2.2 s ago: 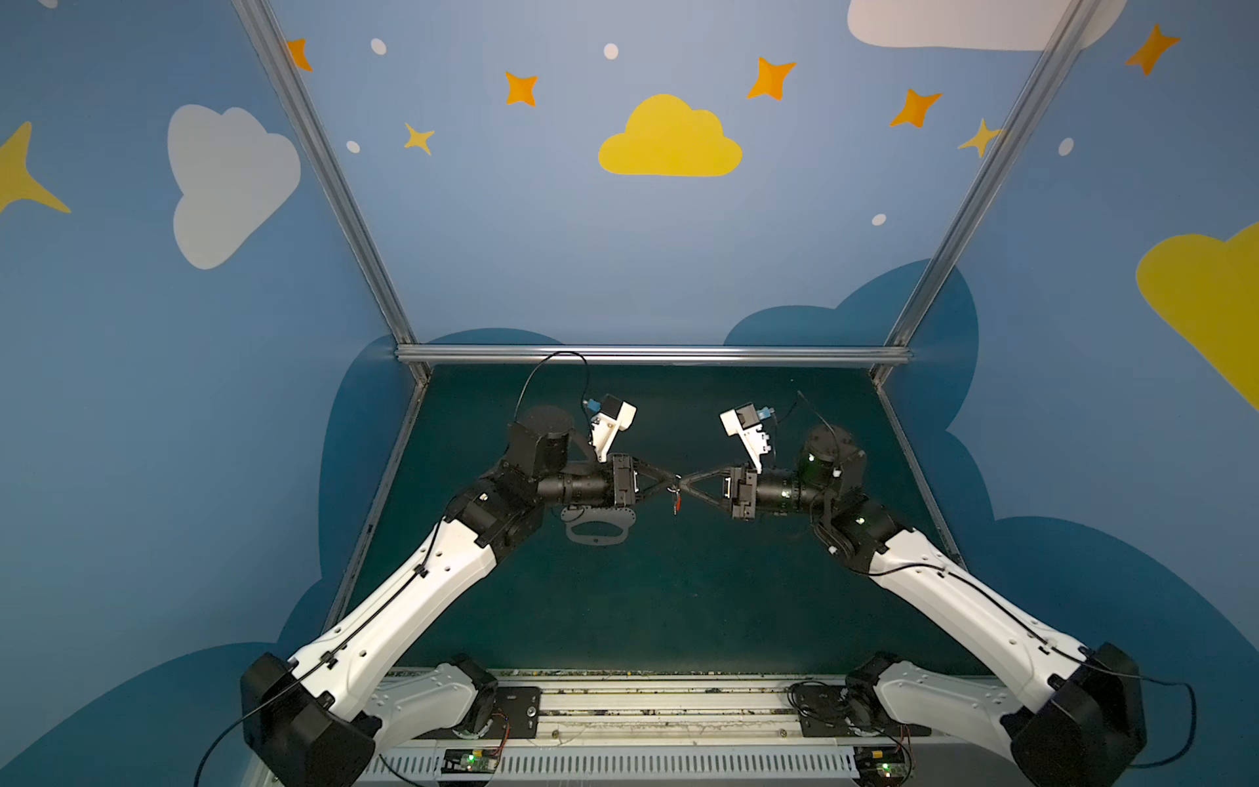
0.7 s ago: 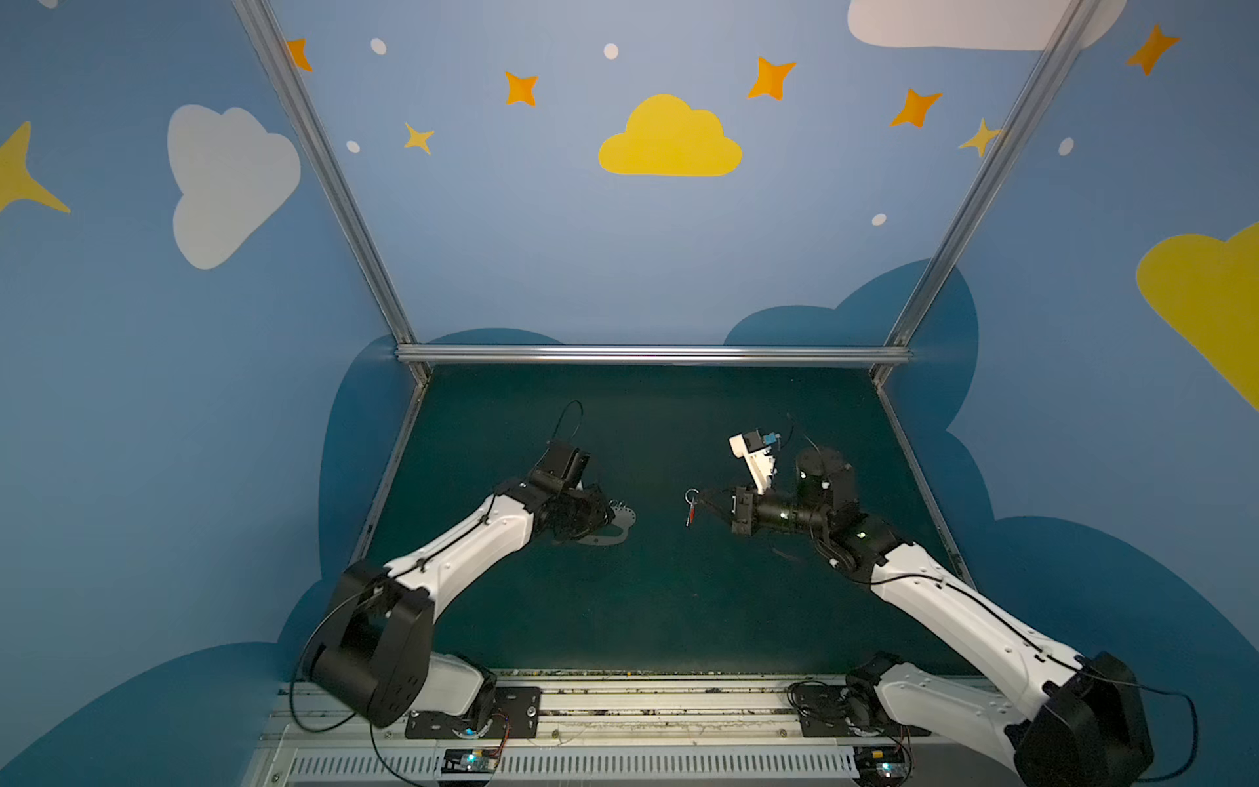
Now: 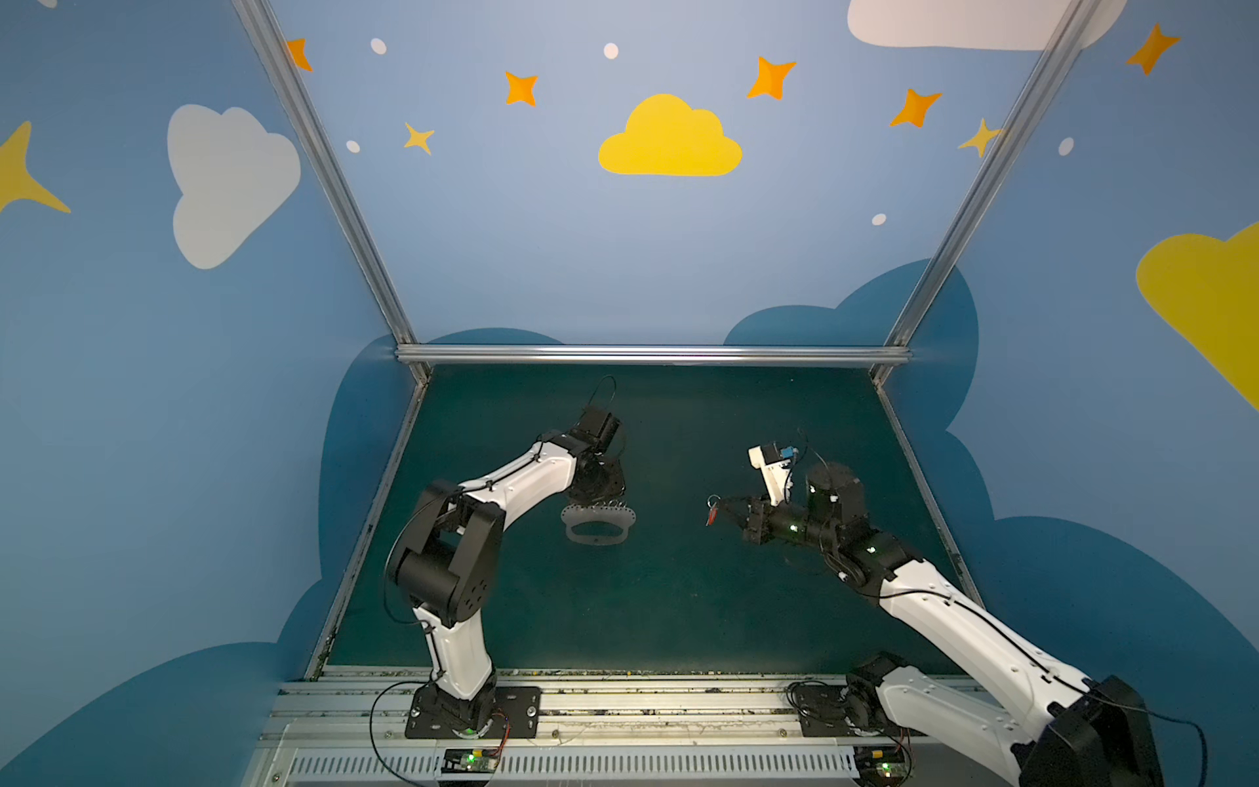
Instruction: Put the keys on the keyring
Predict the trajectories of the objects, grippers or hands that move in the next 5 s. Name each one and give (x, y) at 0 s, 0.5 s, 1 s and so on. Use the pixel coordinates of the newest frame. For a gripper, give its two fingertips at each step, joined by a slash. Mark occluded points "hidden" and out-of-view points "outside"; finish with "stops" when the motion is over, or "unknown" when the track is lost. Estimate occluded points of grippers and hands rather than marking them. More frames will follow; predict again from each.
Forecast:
grey metal keyring plate: (598, 523) (598, 523) (599, 523) (604, 523) (614, 533) (620, 540) (622, 541) (623, 543) (620, 535) (619, 525) (642, 527)
left gripper: (616, 502)/(600, 504) (627, 504)/(614, 506) (625, 506)/(615, 508) (626, 509)/(620, 511) (637, 528)/(631, 530) (643, 540)/(637, 542) (642, 542)/(636, 544) (641, 545)/(636, 547) (641, 534)/(635, 536) (644, 520)/(638, 522) (663, 519)/(657, 521)

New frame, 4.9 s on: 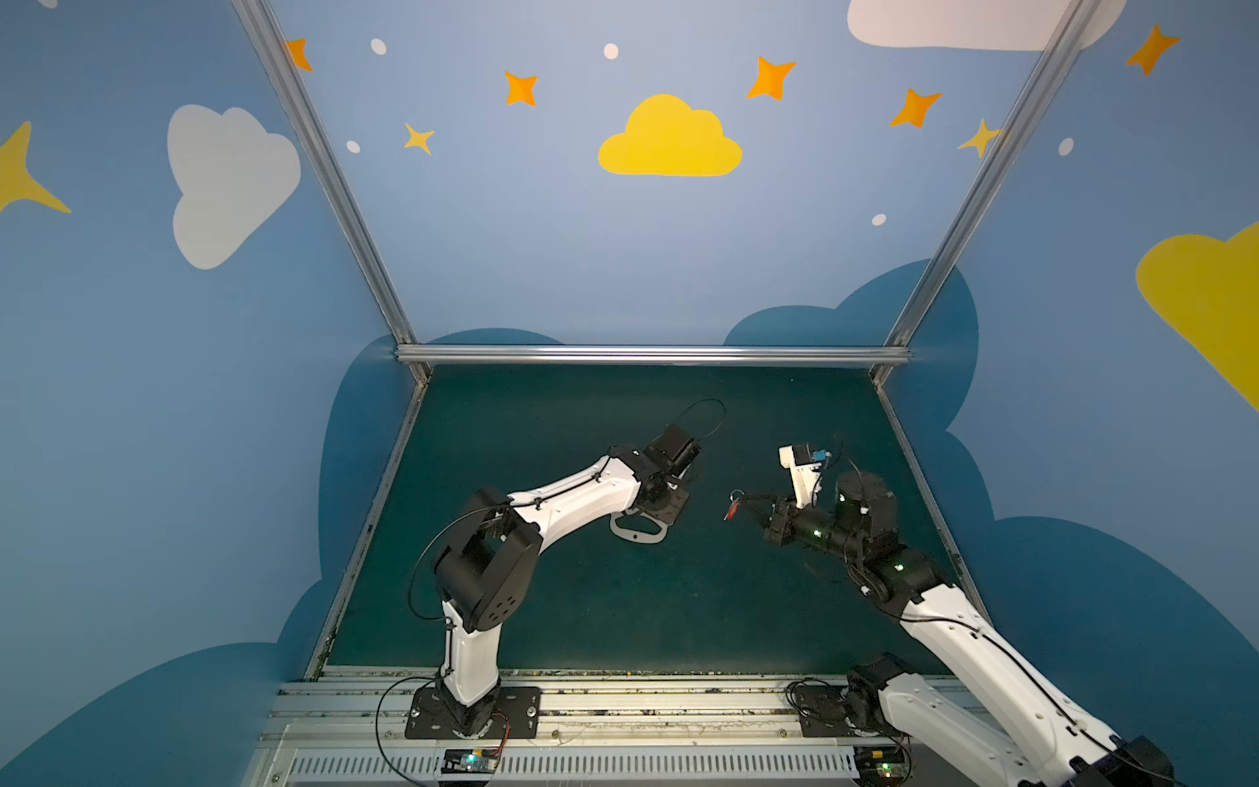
red key with ring: (732, 506) (736, 512) (735, 516) (732, 525) (722, 548) (720, 549) (718, 551) (721, 549) (722, 549) (720, 547) (708, 561)
grey metal keyring plate: (641, 521) (647, 561) (640, 556) (637, 551) (639, 554) hidden hidden hidden hidden hidden (659, 565)
left gripper: (663, 512)/(657, 514) (665, 565)/(659, 567) (655, 559)/(650, 562) (648, 556)/(644, 560) (651, 562)/(647, 566) (650, 571)/(646, 575) (651, 568)/(647, 572) stops
right gripper: (740, 496)/(740, 500) (742, 502)/(742, 506) (742, 505)/(742, 510) (739, 514)/(739, 520) (728, 536)/(728, 542) (727, 537)/(727, 543) (728, 539)/(728, 543) (728, 538)/(728, 543) (728, 537)/(728, 543) (728, 536)/(728, 541) (715, 551)/(715, 555)

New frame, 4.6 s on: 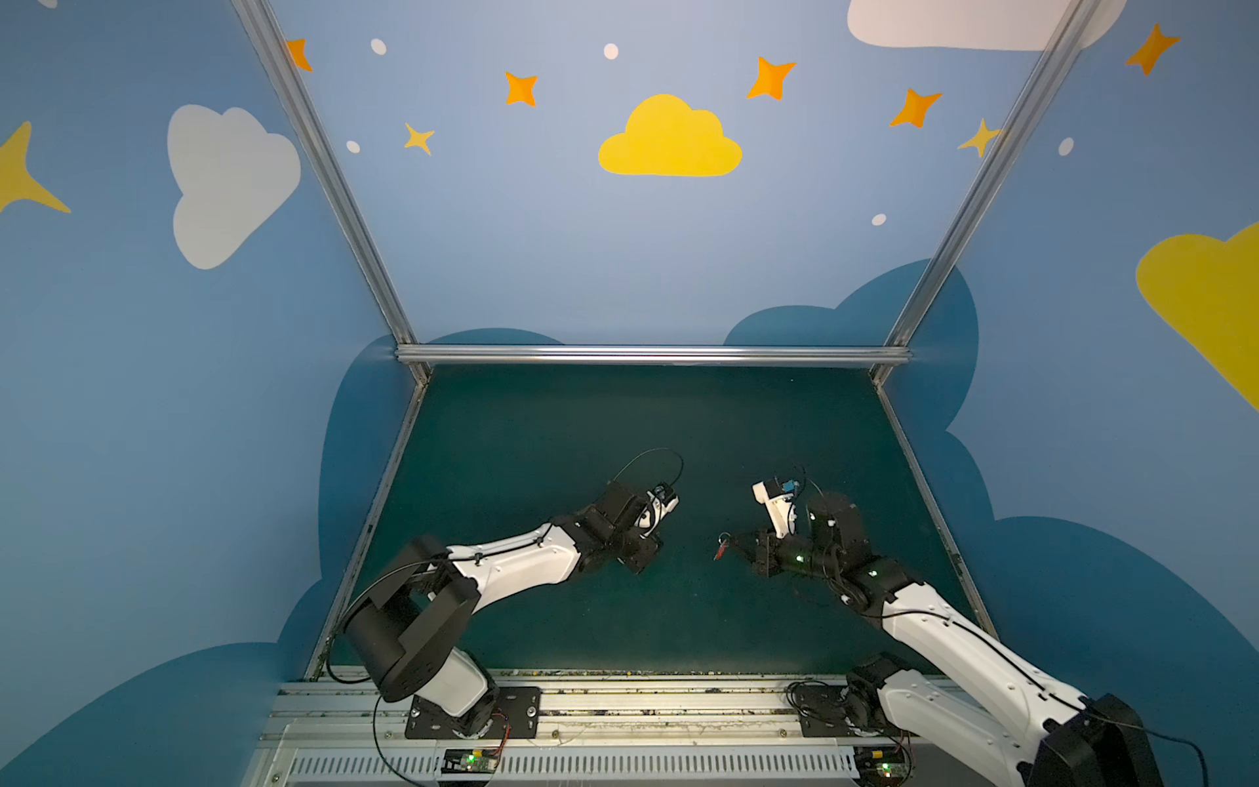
red key with ring: (720, 547) (707, 563) (692, 574) (676, 576) (671, 579) (672, 581) (670, 576) (670, 575) (678, 566) (683, 562) (689, 547)
right gripper: (728, 535)/(728, 541) (713, 553)/(713, 557) (698, 563)/(698, 567) (682, 565)/(682, 569) (677, 567)/(677, 571) (677, 570)/(677, 574) (674, 566)/(674, 570) (674, 563)/(674, 567) (685, 555)/(685, 560) (686, 553)/(686, 558) (692, 539)/(692, 544)

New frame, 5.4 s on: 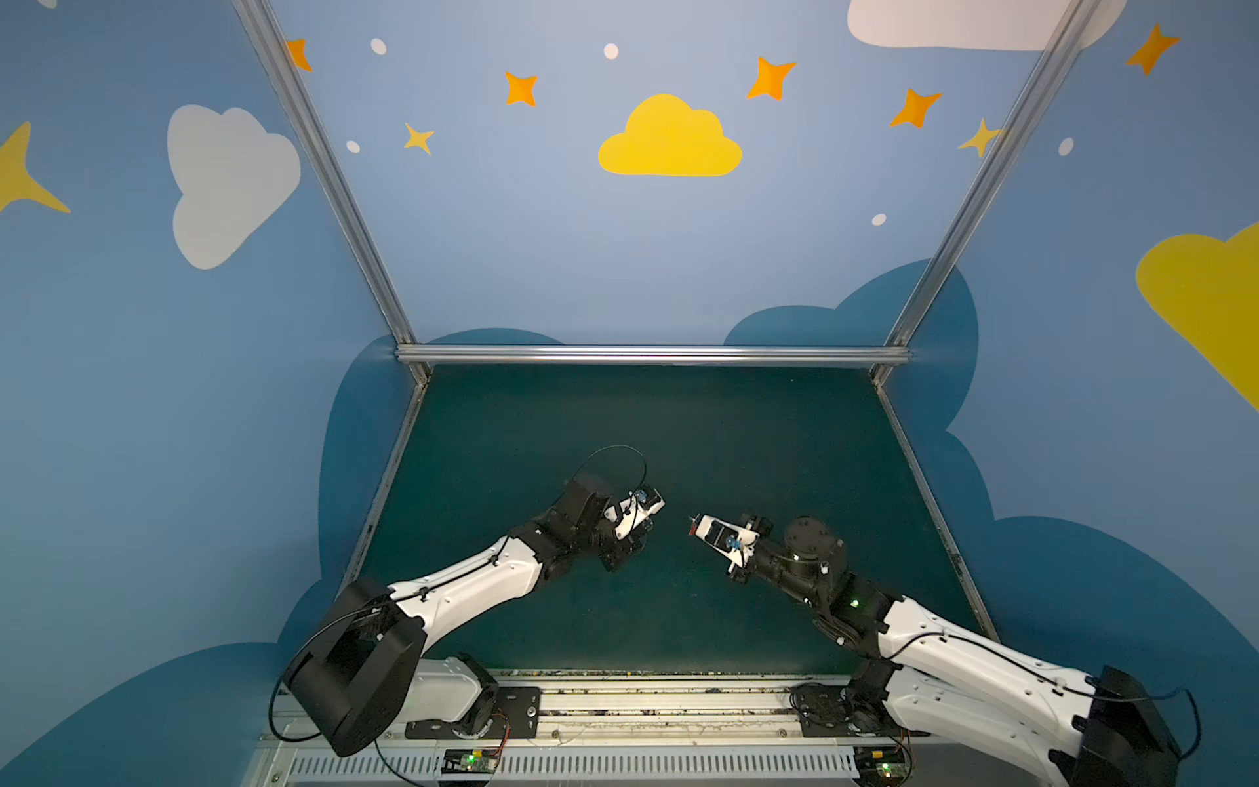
red key with ring: (694, 527) (701, 531) (705, 521) (691, 521) (677, 528) (670, 535) (668, 536) (666, 533) stops
grey metal keyring plate: (633, 539) (635, 537) (659, 533) (652, 535) (654, 538) (655, 539) (655, 540) (655, 541) (658, 542) stops
right gripper: (700, 519)/(700, 525) (706, 522)/(706, 526) (707, 510)/(707, 514) (696, 510)/(696, 515) (683, 517)/(683, 523) (676, 521)/(676, 527) (673, 521)/(673, 527) (670, 519)/(670, 525) stops

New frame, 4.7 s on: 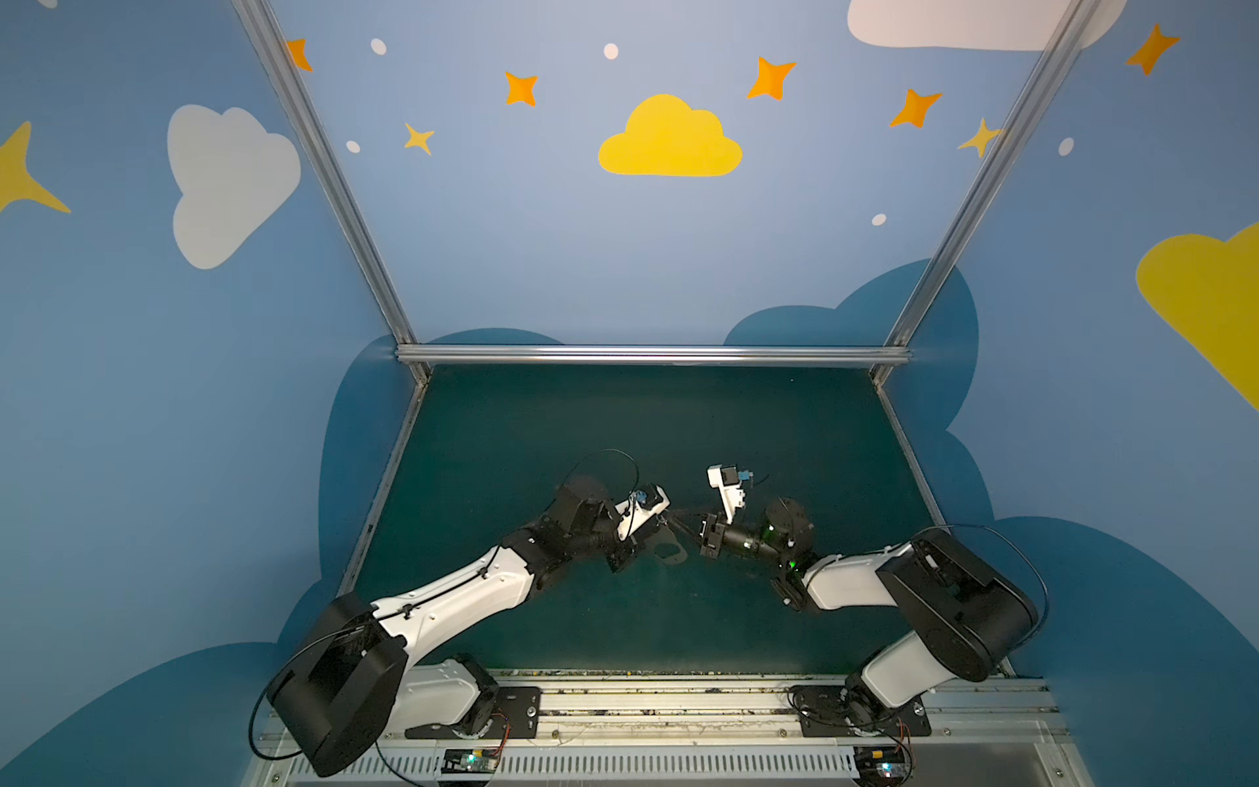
left gripper: (651, 529)/(649, 533) (655, 529)/(653, 533) (657, 525)/(655, 535) (645, 493)/(639, 504) (643, 483)/(637, 493) (659, 504)/(657, 512) stops

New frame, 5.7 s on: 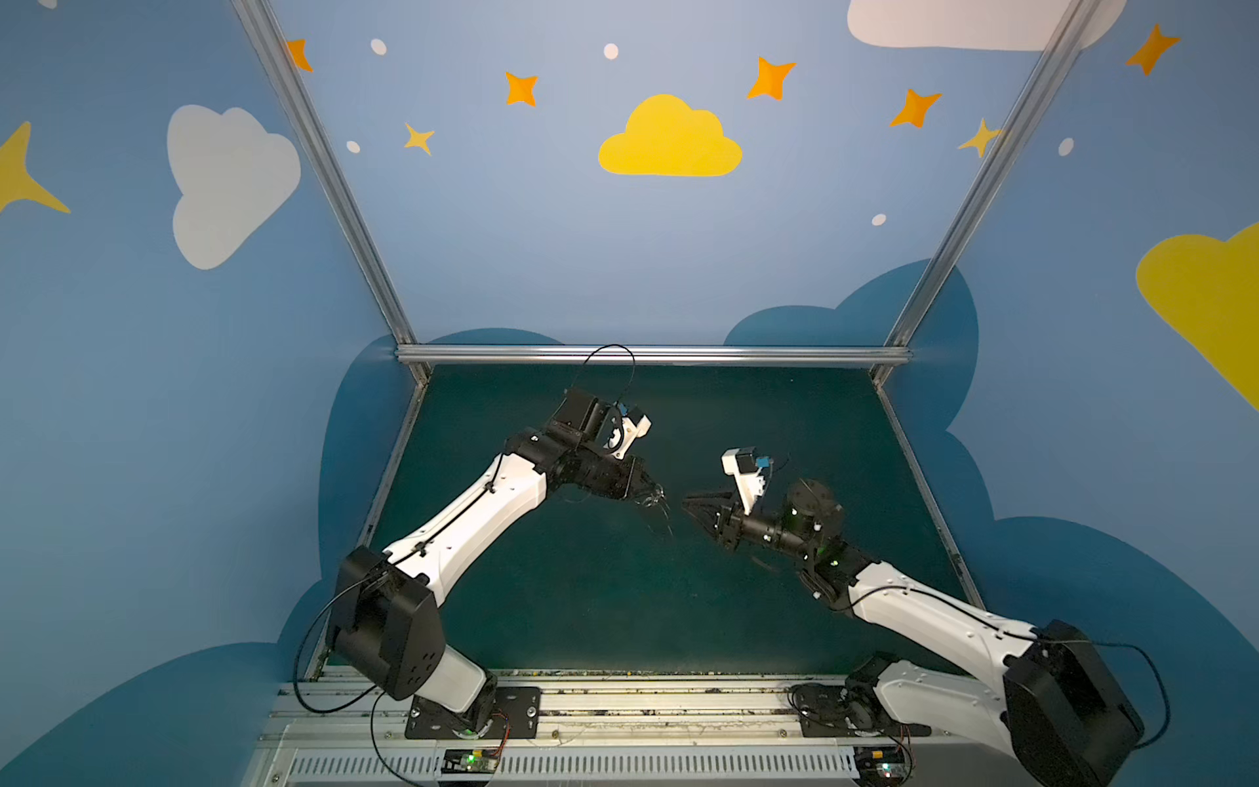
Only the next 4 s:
grey metal keyring plate: (659, 512) (656, 519) (651, 517) (651, 516) (651, 519) (652, 534) stops
right gripper: (685, 496)/(683, 508) (662, 516)/(658, 528) (658, 508)/(654, 518) (664, 495)/(660, 503) (667, 492)/(663, 498) (670, 505)/(666, 510) stops

